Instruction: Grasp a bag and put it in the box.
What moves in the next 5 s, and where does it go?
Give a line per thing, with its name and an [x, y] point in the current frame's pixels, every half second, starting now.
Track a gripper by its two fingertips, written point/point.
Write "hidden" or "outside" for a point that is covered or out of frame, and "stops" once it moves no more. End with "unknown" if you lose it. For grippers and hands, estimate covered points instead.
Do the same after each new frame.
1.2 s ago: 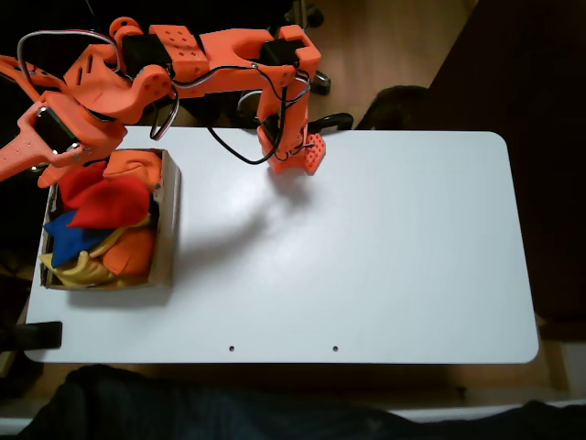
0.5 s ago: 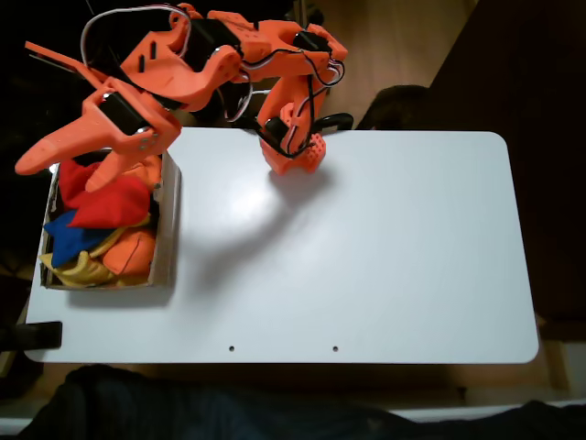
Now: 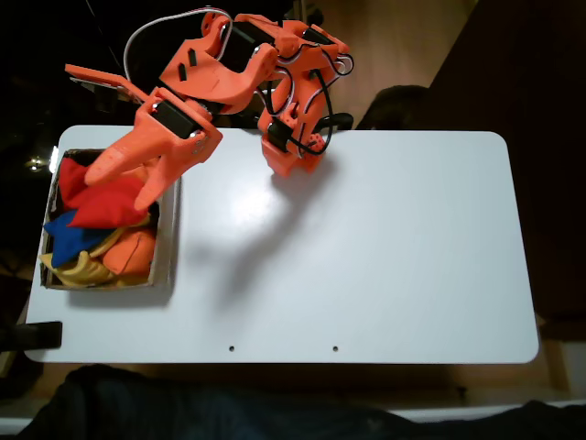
gripper: [140, 205]/[77, 202] [197, 224]/[164, 227] [245, 233]/[228, 238] [275, 229]/[259, 236] [291, 235]/[282, 246] [295, 240]/[292, 250] [294, 241]/[294, 245] [292, 237]/[292, 237] [292, 233]/[292, 233] [291, 227]/[291, 227] [293, 222]/[293, 222]

